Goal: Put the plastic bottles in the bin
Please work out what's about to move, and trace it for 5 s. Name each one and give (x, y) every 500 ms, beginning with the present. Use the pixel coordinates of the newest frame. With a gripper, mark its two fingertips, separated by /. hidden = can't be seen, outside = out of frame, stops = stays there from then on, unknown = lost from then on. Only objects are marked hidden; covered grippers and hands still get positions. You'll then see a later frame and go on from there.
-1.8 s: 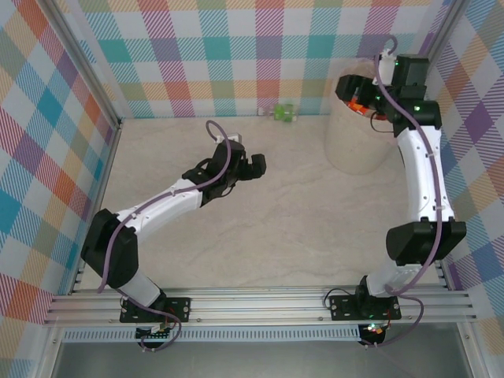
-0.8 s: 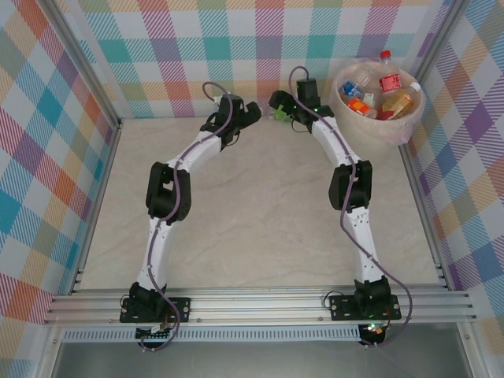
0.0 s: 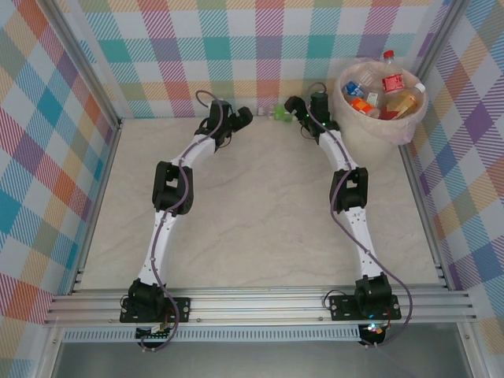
clear bottle with green label: (279, 113) (270, 113) (245, 116) (228, 123) (234, 128) (234, 128) hidden hidden (241, 135) (255, 143) (270, 149)
robot's left gripper: (228, 125)/(246, 114) (230, 130)/(246, 116) (231, 136)/(245, 119) (215, 138)/(228, 119) (208, 129)/(223, 112) (216, 129)/(237, 119) (222, 136)/(243, 130) (224, 139)/(237, 136) (228, 154)/(241, 152) (245, 161)/(258, 163) (257, 167)/(270, 170)
robot's right gripper: (290, 103)/(304, 117) (278, 103)/(290, 114) (250, 114)/(263, 120) (229, 121)/(241, 122) (235, 107)/(250, 112) (253, 124)/(269, 134) (259, 114)/(275, 125) (269, 108)/(285, 120) (272, 113)/(289, 124) (271, 126)/(284, 140) (268, 138)/(279, 152)

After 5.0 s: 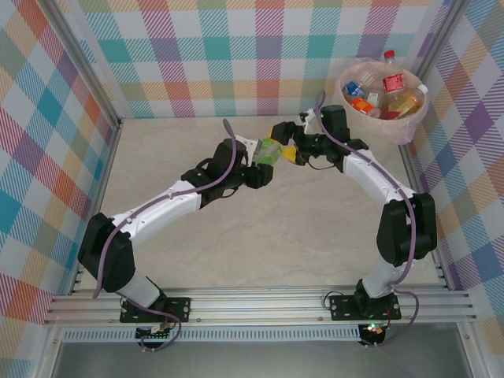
clear bottle with green label: (270, 149) (272, 151) (280, 142) (314, 109) (365, 74) (365, 80) (365, 85) stops
robot's left gripper: (257, 167)/(270, 170) (259, 167)/(273, 171) (258, 164)/(280, 172) (234, 156)/(262, 161) (213, 158)/(242, 157) (211, 159)/(239, 156) (210, 162)/(238, 158) (211, 164)/(239, 160) (203, 166)/(231, 161) (144, 176)/(174, 163) (122, 197)/(149, 183)
robot's right gripper: (268, 137)/(279, 152) (266, 143)/(273, 152) (272, 139)/(279, 146) (307, 103)/(317, 108) (359, 65)/(372, 72) (362, 69)/(376, 82) (371, 65)/(393, 80) (353, 69)/(371, 83) (355, 66)/(374, 81) (357, 108)/(379, 119) (358, 167)/(381, 181)

